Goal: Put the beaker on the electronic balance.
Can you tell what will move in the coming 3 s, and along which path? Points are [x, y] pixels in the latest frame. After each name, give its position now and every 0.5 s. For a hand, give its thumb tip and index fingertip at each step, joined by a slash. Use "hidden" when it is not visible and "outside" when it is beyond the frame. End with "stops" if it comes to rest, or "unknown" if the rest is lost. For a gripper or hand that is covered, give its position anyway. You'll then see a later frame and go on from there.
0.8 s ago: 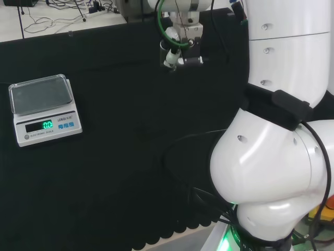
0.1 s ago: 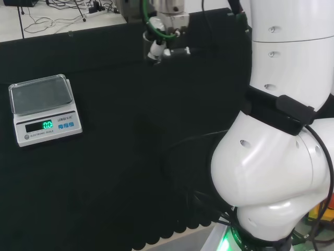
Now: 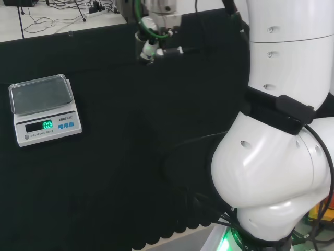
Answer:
clear glass beaker: [144, 48] [85, 55] [41, 80] [33, 86] [34, 87] [36, 89] [37, 91]
white and black robot hand: [144, 62]/[142, 37] [87, 69]/[81, 42] [46, 95]/[35, 67] [38, 101]/[26, 72] [34, 99]/[21, 67] [28, 95]/[16, 59] [25, 84]/[14, 48]

